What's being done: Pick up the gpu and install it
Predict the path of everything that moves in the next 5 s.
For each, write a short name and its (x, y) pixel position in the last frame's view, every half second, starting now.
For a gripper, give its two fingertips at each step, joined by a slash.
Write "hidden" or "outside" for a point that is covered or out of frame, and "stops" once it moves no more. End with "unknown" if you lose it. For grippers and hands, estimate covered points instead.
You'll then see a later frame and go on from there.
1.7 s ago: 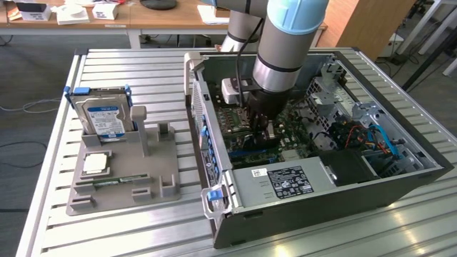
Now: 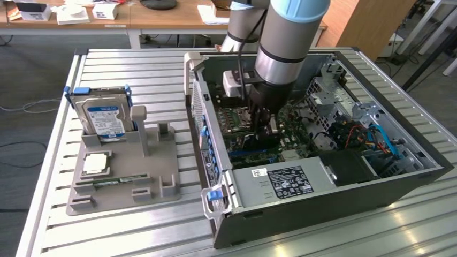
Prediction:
gripper: (253, 134)/(256, 142) (254, 129)/(257, 138) (255, 126)/(259, 134) (256, 123)/(260, 132) (257, 120)/(261, 129) (258, 118)/(262, 127) (258, 118)/(262, 127) (258, 118)/(262, 127) (258, 118)/(262, 127) (259, 120)/(261, 125) (260, 122)/(260, 123)

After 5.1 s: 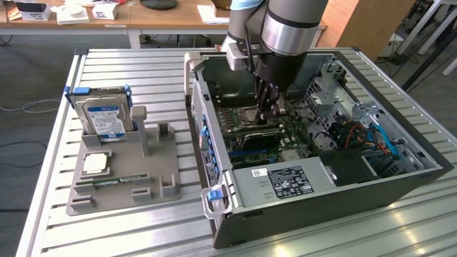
gripper: (260, 122)/(260, 123) (260, 122)/(260, 123) (256, 123)/(256, 123) (248, 124)/(248, 125) (247, 125)/(247, 125) (246, 127)/(246, 127) (245, 128)/(246, 128) (242, 128)/(242, 128) (240, 128)/(241, 129) stops

